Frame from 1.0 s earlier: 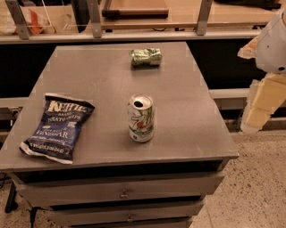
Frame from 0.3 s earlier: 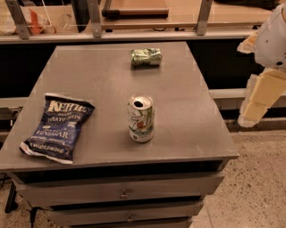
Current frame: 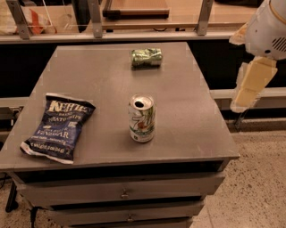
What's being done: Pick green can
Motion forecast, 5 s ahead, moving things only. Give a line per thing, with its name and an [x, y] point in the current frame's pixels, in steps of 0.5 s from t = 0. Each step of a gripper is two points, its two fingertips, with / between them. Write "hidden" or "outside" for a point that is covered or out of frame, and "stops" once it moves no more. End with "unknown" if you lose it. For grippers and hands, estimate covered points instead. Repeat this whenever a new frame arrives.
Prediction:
robot gripper with yellow fingers: [238, 110]/[230, 41] [217, 92]/[211, 30] [198, 84]/[199, 24] [183, 80]/[192, 30] [177, 76]/[189, 26] [167, 73]/[178, 28] [160, 71]/[170, 30] [155, 70]/[164, 32] [151, 71]/[159, 34] [144, 72]/[153, 37] [141, 72]/[149, 40]

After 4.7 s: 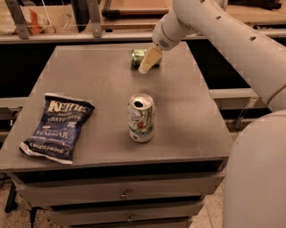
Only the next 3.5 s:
crushed green can: [146, 57] [146, 57] [146, 57] [145, 57] [145, 57] [144, 54] [143, 48] [145, 41]
robot gripper with yellow fingers: [142, 72]/[150, 39] [140, 72]/[148, 41] [140, 70]/[146, 46] [142, 65]/[144, 51] [142, 63]/[143, 53] [142, 60]/[143, 50] [141, 54]/[143, 43] [143, 47]/[144, 36]

